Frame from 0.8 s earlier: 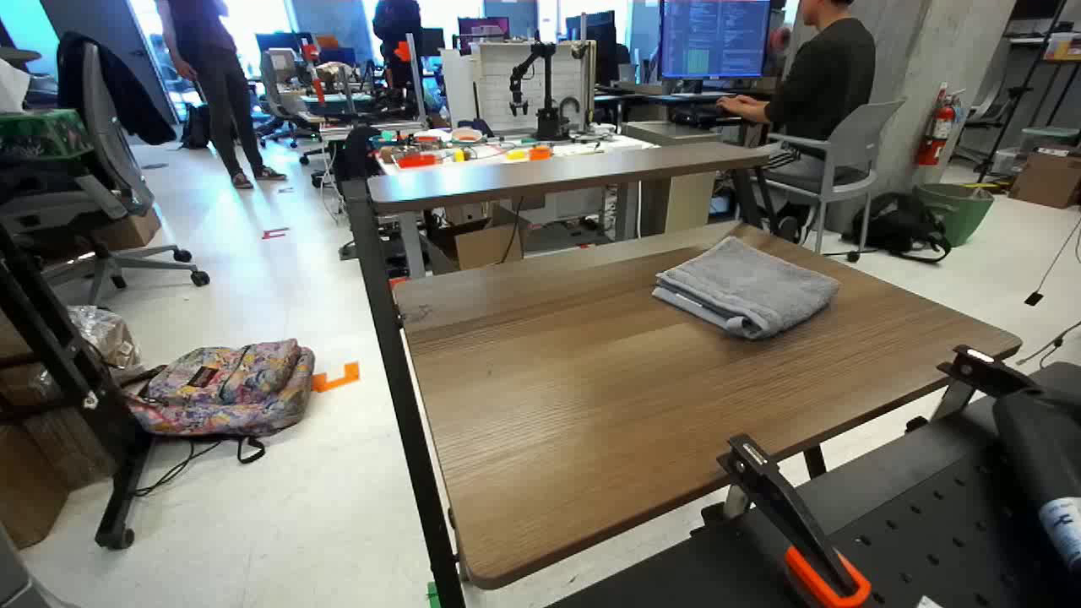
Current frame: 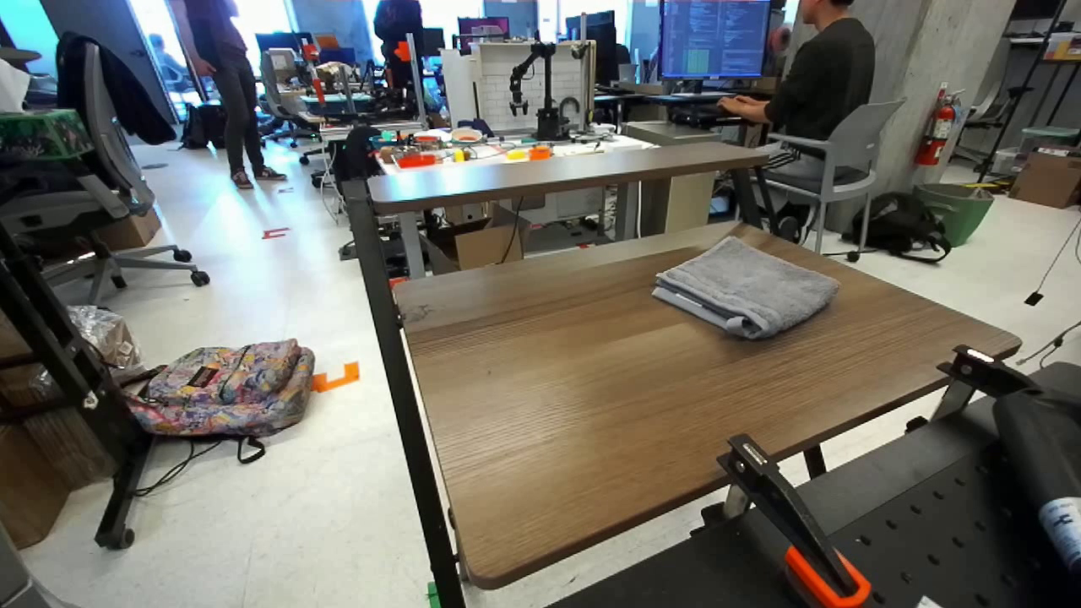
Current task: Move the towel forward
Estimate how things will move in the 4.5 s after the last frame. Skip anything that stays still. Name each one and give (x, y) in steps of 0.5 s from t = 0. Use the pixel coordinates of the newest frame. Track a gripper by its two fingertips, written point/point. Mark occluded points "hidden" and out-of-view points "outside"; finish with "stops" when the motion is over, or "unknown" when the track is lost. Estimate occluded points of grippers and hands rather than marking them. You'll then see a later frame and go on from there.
folded gray towel: (745, 287) (745, 287) (745, 287) (745, 287) (745, 287) (745, 291) (746, 309) (770, 360) (807, 405) (812, 410)
gripper: outside outside (945, 182)/(867, 198) (828, 214)/(759, 224) (782, 244)/(720, 250) (771, 278)/(711, 286) (768, 292)/(706, 301) (789, 328)/(722, 344) (828, 369)/(759, 393) (825, 337)/(758, 362)

